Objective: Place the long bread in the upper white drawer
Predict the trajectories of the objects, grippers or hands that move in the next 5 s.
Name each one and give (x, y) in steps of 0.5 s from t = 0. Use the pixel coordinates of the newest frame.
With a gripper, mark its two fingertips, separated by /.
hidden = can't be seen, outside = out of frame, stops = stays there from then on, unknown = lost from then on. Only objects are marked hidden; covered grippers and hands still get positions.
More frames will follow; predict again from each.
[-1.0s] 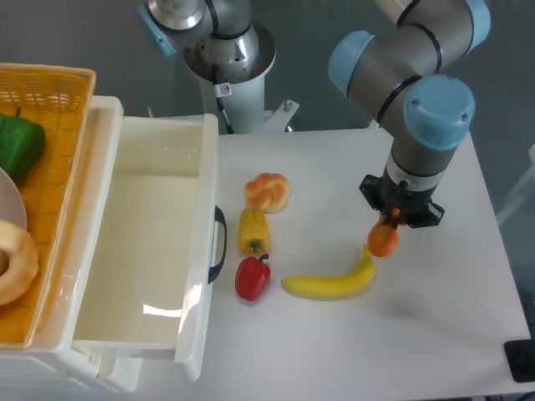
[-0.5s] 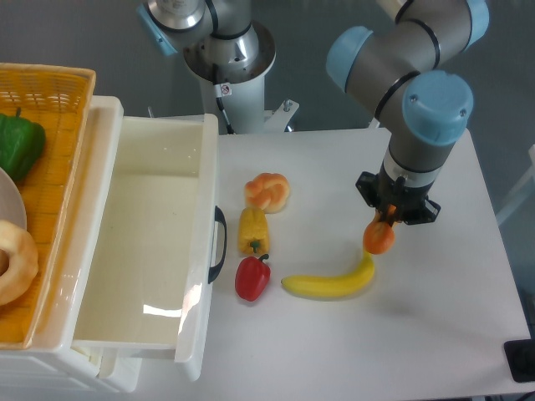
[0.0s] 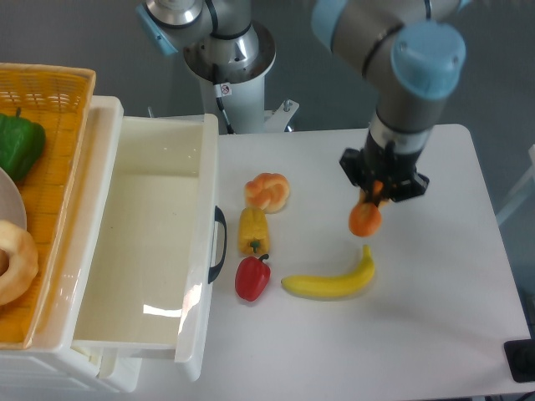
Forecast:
long bread: (370, 208) (328, 165) (261, 142) (208, 120) (174, 143) (158, 195) (152, 215) (166, 259) (168, 264) stops
gripper: (375, 204)/(370, 202) (331, 156)/(325, 154) (256, 133)/(249, 132) (210, 93)/(202, 92) (179, 142)/(171, 141) (161, 199)/(154, 198) (169, 222)/(143, 216) (180, 222)/(118, 206) (254, 218)/(192, 204) (369, 198)/(309, 185) (426, 208)/(373, 190)

